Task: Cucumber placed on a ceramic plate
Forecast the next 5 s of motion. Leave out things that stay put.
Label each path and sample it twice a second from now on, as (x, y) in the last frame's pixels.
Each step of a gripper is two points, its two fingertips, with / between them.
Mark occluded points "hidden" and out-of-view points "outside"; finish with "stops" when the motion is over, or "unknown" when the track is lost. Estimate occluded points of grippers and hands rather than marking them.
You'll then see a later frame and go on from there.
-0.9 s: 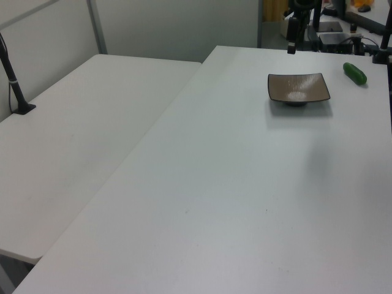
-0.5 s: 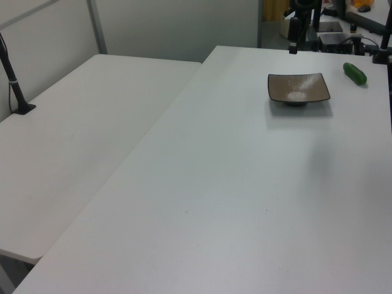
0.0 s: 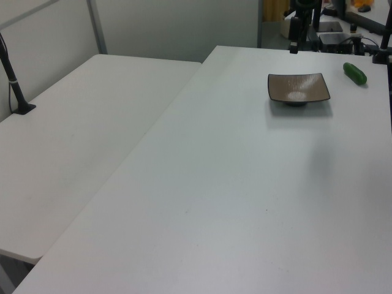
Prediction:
green cucumber: (355, 73) (355, 73) (355, 73) (355, 73) (355, 73) (355, 73) (355, 73) (347, 63) (318, 58) (301, 76) (299, 87)
gripper: (302, 43)/(294, 54) (311, 36)/(302, 47) (341, 33)/(328, 45) (366, 36)/(347, 45) (372, 53)/(352, 60) (368, 66)/(349, 73) (362, 73)/(353, 77) (354, 65)/(346, 68) (322, 59)/(313, 60) (311, 65)/(294, 66) (313, 63)/(291, 64)

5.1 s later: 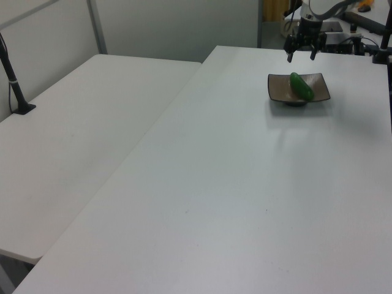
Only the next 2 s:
gripper: (312, 59)/(291, 62) (317, 39)/(302, 48) (300, 46)/(287, 56) (297, 52)/(285, 63) (299, 53)/(288, 64)

